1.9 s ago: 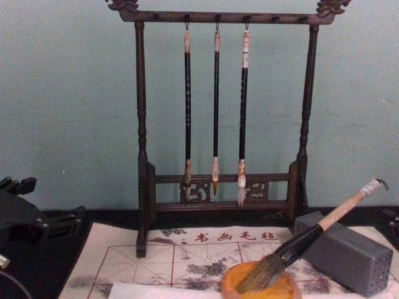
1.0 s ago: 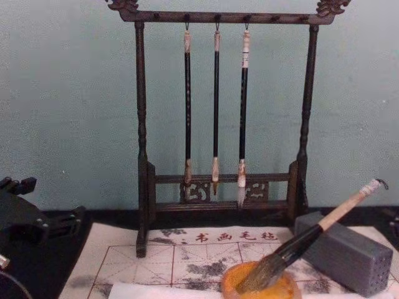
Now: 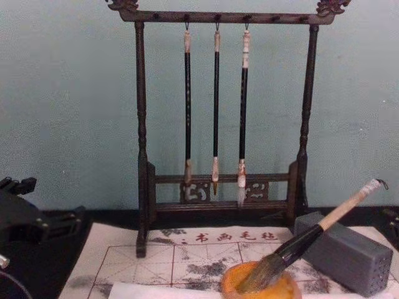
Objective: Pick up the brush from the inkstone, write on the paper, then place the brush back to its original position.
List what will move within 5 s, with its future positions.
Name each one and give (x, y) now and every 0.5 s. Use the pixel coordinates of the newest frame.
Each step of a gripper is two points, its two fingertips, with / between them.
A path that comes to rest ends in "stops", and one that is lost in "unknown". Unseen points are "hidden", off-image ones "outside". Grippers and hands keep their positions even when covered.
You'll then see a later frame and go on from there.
robot's right gripper: (387, 212)/outside (386, 213)/outside (372, 212)/outside (368, 200)/outside (364, 184)/(397, 213) (349, 174)/(378, 209) (342, 174)/(370, 211) (339, 169)/(365, 206) (338, 173)/(364, 211) stops

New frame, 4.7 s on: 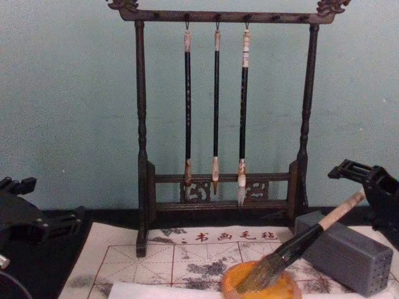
large calligraphy brush: (305, 239) (304, 238) (303, 238) (303, 232) (304, 218) (305, 205) (305, 193) (305, 182) (305, 172) (302, 168) (300, 173)
robot's right gripper: (336, 173)/(361, 212) (337, 173)/(360, 211) (341, 181)/(355, 204) (347, 189)/(352, 197) (347, 186)/(351, 193) (344, 161)/(348, 169) (348, 135)/(353, 141) (342, 113)/(348, 119) (334, 103)/(341, 107) (328, 102)/(334, 105) (320, 105)/(327, 108)

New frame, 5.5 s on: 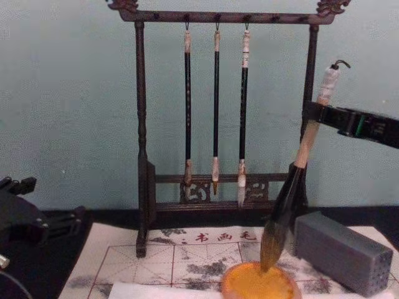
large calligraphy brush: (297, 174) (292, 177) (292, 181) (297, 187) (303, 194) (309, 199) (318, 197) (318, 189) (281, 175) (238, 181) (221, 204)
robot's right gripper: (311, 106)/(318, 107) (303, 108)/(310, 108) (300, 110)/(307, 110) (304, 115)/(311, 115) (311, 119)/(318, 119) (318, 124)/(325, 123) (326, 121)/(333, 120) (331, 111)/(338, 109) (294, 97)/(301, 96) (246, 100)/(253, 100) (227, 131)/(234, 130)

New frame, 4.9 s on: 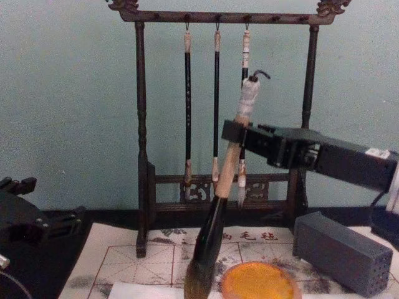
large calligraphy brush: (219, 202) (228, 211) (237, 220) (247, 224) (257, 217) (262, 188) (288, 145) (307, 165) (313, 194) (313, 206) (313, 216)
robot's right gripper: (229, 125)/(236, 125) (227, 144)/(234, 143) (237, 149)/(244, 148) (253, 150)/(260, 148) (264, 144)/(271, 142) (273, 113)/(280, 112) (315, 64)/(321, 67) (342, 101)/(348, 107) (352, 136)/(358, 143) (352, 154)/(358, 161) (354, 165)/(360, 173)

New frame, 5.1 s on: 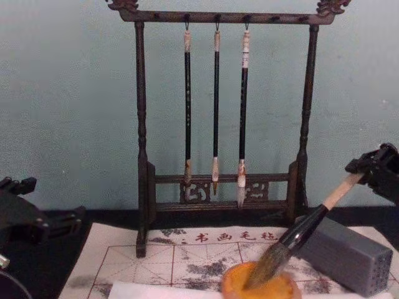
large calligraphy brush: (314, 217) (312, 221) (311, 225) (310, 230) (311, 234) (312, 235) (313, 238) (314, 241) stops
robot's right gripper: (354, 166)/(360, 174) (353, 172)/(359, 180) (353, 176)/(359, 184) (353, 182)/(358, 190) (355, 187)/(360, 196) (357, 189)/(362, 197) (355, 187)/(362, 198) (348, 178)/(366, 207) (345, 171)/(371, 213) (359, 178)/(386, 221) (375, 181)/outside

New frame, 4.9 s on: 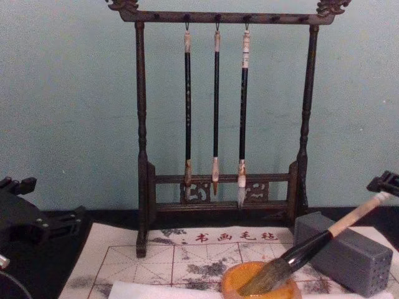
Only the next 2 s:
robot's right gripper: (376, 184)/outside (364, 188)/outside (358, 224)/outside stops

